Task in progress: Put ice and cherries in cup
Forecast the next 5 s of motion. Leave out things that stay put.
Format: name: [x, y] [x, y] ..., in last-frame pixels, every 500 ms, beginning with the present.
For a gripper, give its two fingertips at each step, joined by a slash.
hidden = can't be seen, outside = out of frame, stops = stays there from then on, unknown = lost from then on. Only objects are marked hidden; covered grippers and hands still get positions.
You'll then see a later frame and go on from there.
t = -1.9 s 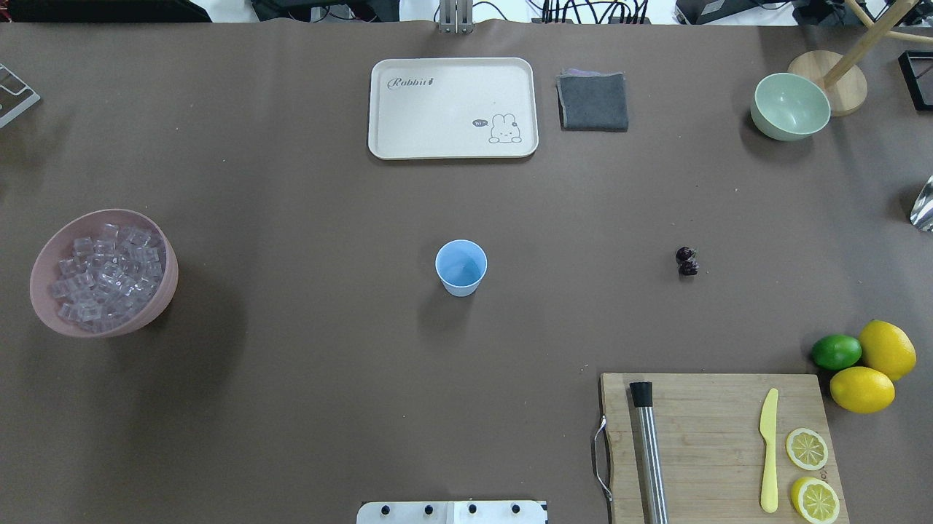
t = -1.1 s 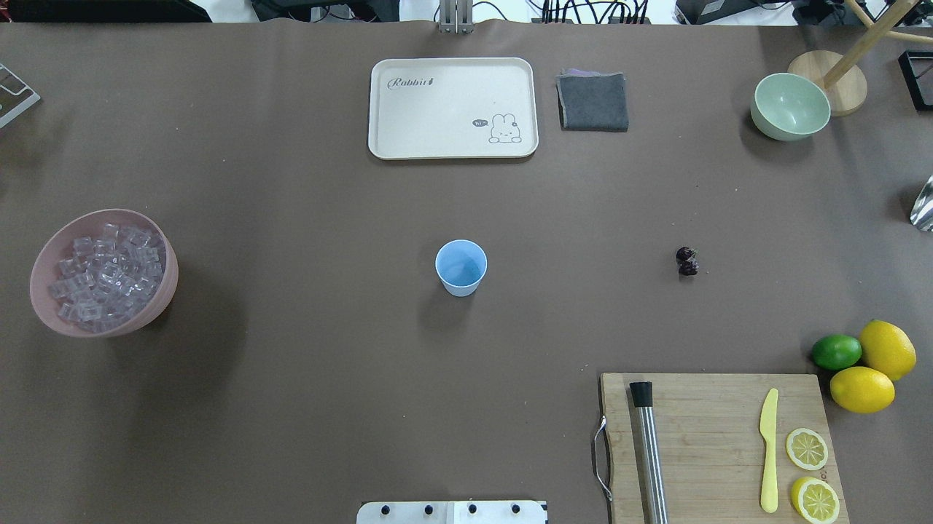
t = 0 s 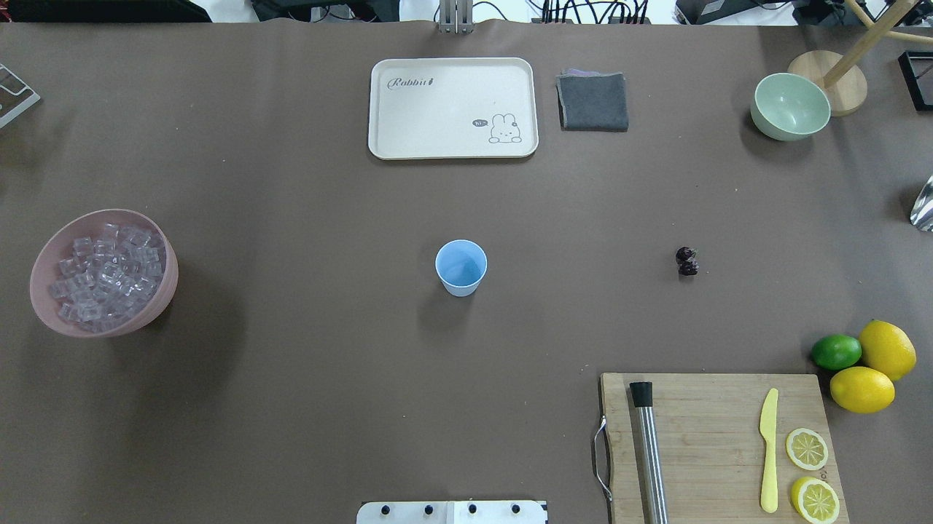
robot's left gripper: outside outside outside outside [60, 219]/[106, 242] [89, 247]/[132, 269] [94, 260]/[121, 272] stops

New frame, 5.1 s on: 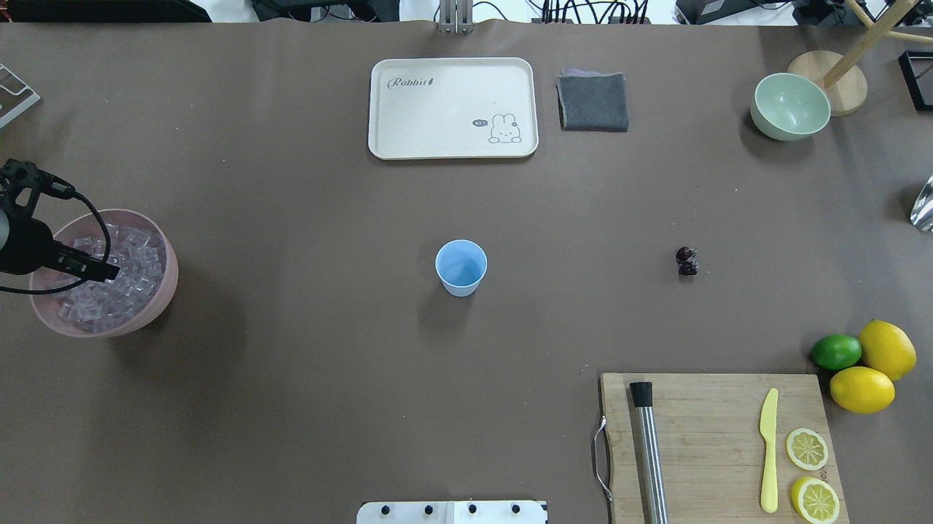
clear ice cube: [112, 275] [112, 275] [113, 276] [113, 278] [113, 276] [106, 259] [94, 232] [202, 176] [354, 197] [428, 225] [465, 247]
robot's left gripper: [88, 262]/[115, 273] [92, 261]/[119, 273] [92, 265]/[119, 276] [91, 267]/[118, 279] [100, 269]/[117, 276] [105, 267]/[118, 272] [85, 230]/[98, 236] [169, 168]/[182, 171] [371, 199]/[385, 200] [437, 233]/[452, 234] [451, 247]/[466, 249]

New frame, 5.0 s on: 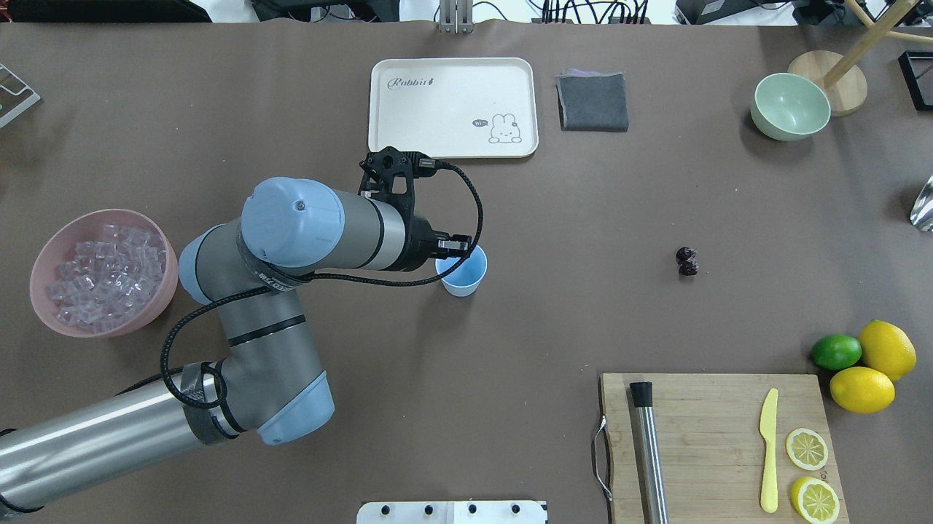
clear ice cube: [465, 246] [467, 261] [461, 278] stops
robot's left gripper: [451, 247]/[466, 248] [444, 253]/[475, 256] [409, 238]/[464, 244] [272, 199]/[329, 215] [126, 197]/[179, 216] [89, 223]/[138, 241] [83, 231]/[132, 249] [91, 245]/[136, 261] [99, 257]/[142, 270] [103, 263]/[146, 276] [114, 273]/[156, 287]

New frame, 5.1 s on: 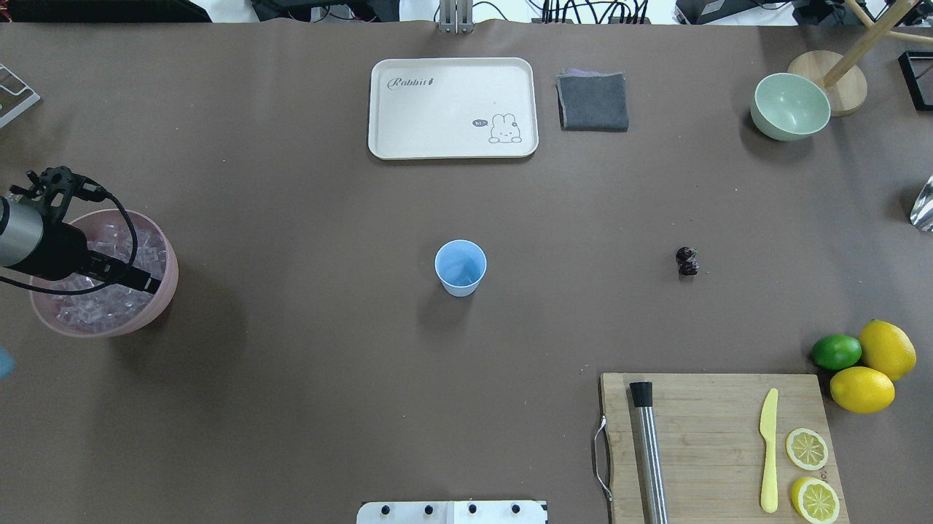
clear ice cube: [144, 288] [148, 292] [148, 294] [142, 289] [120, 268] [128, 221] [242, 167] [451, 226] [469, 243] [458, 263] [453, 272]
robot's left gripper: [115, 274]/[157, 288] [129, 281]/[160, 292] [142, 286]/[156, 291] [143, 286]/[153, 290] [121, 265]/[131, 268] [102, 214]/[112, 217] [238, 155]/[249, 155] [446, 219]/[460, 219] [467, 241]/[480, 242] [460, 246]/[474, 246] [425, 236]/[477, 236]

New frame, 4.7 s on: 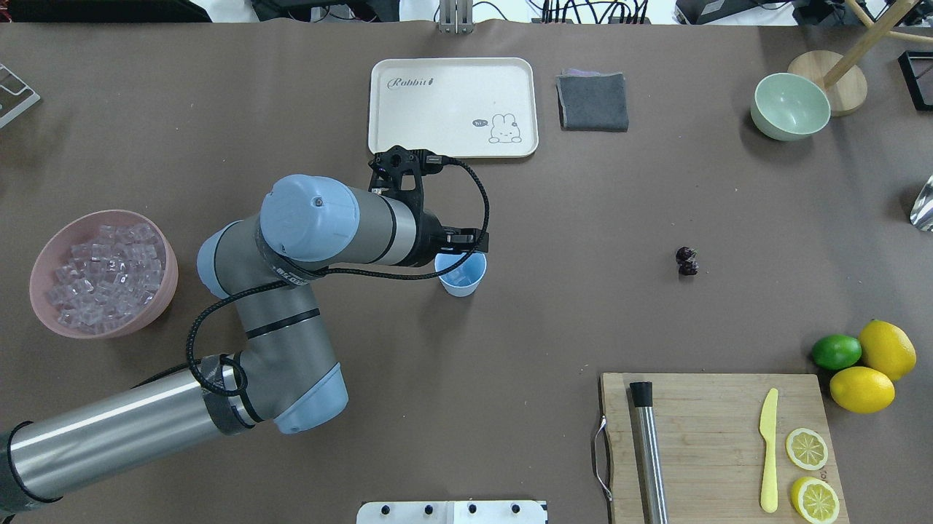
robot's left gripper: [451, 245]/[479, 246] [397, 226]/[450, 226] [239, 202]/[294, 207] [90, 189]/[143, 202] [56, 206]/[106, 222] [42, 227]/[94, 232] [46, 244]/[101, 237] [63, 261]/[118, 241] [74, 284]/[129, 257] [93, 307]/[146, 280] [104, 313]/[144, 293]

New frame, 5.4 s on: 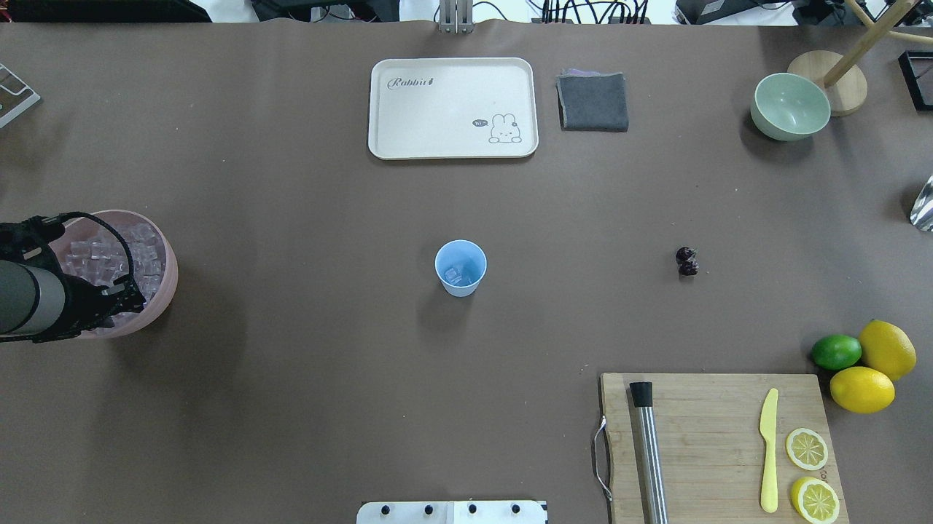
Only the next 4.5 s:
robot's left gripper: [110, 320]/[142, 305] [110, 321]/[139, 308] [111, 321]/[140, 307] [111, 319]/[140, 306] [109, 320]/[142, 304] [106, 314]/[149, 296] [115, 307]/[158, 291] [113, 308]/[155, 292] [117, 308]/[155, 295] [127, 306]/[146, 300]

